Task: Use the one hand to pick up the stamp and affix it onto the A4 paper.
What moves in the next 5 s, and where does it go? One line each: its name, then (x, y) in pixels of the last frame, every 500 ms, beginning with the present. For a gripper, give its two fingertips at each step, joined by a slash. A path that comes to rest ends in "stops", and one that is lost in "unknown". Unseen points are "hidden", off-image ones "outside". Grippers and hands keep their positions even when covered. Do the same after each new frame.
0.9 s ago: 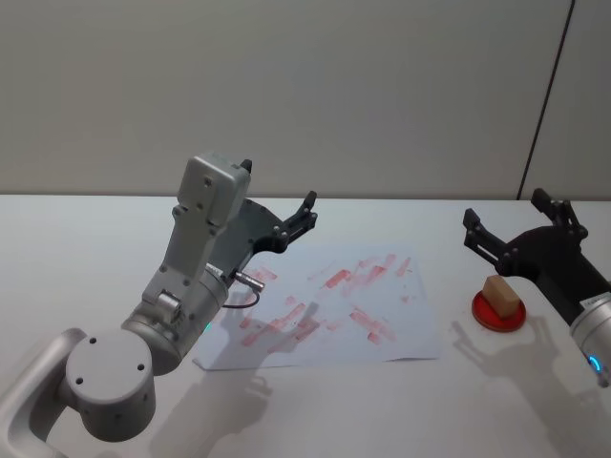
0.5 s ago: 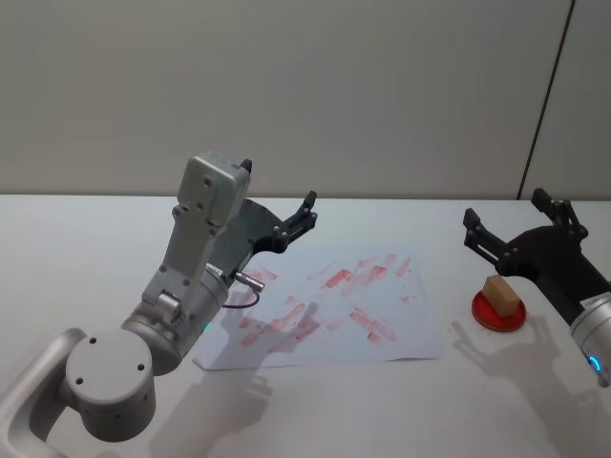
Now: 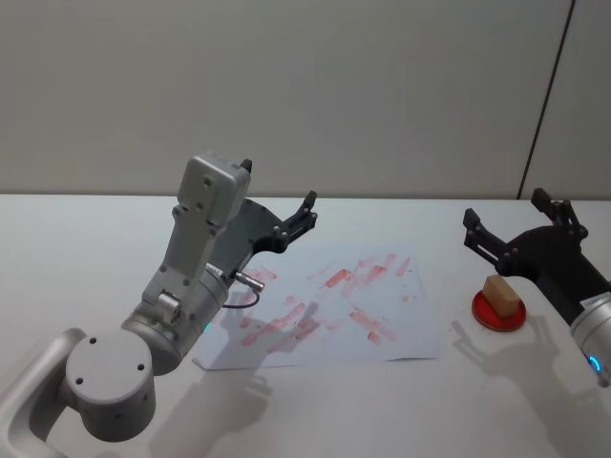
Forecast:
wooden stamp: (501, 296) (501, 296) (501, 296) (501, 296) (501, 296) (501, 296) (501, 296) (500, 295) (479, 268) (434, 263) (392, 268)
robot's right gripper: (467, 220)/(530, 200) (468, 221)/(532, 202) (503, 244)/(568, 229) (507, 278)/(571, 264) (489, 291)/(548, 276) (472, 300)/(527, 283) (475, 299)/(510, 288) (485, 297)/(497, 293) (469, 273)/(481, 268) (408, 242)/(420, 237) (377, 276)/(388, 270)

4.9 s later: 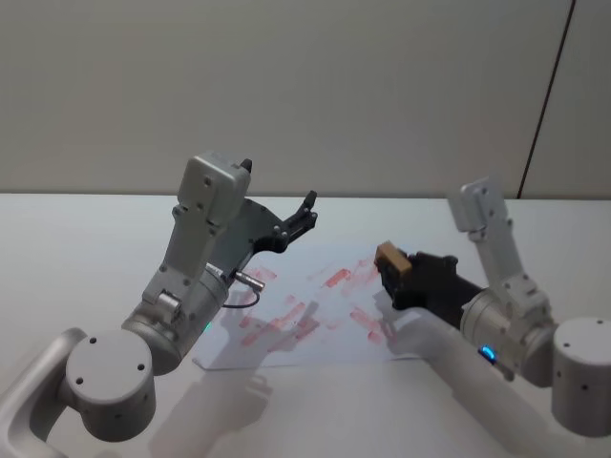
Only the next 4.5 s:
wooden stamp: (393, 264) (389, 285) (384, 305) (388, 290) (423, 221) (478, 225) (502, 244) (505, 266) (504, 278) (503, 290)
robot's right gripper: (380, 267)/(391, 261) (371, 301)/(382, 294) (372, 312)/(383, 306) (374, 291)/(385, 285) (401, 212)/(413, 208) (466, 224)/(479, 221) (489, 247)/(502, 244) (491, 269)/(504, 265) (490, 281)/(503, 277) (485, 285)/(510, 277)

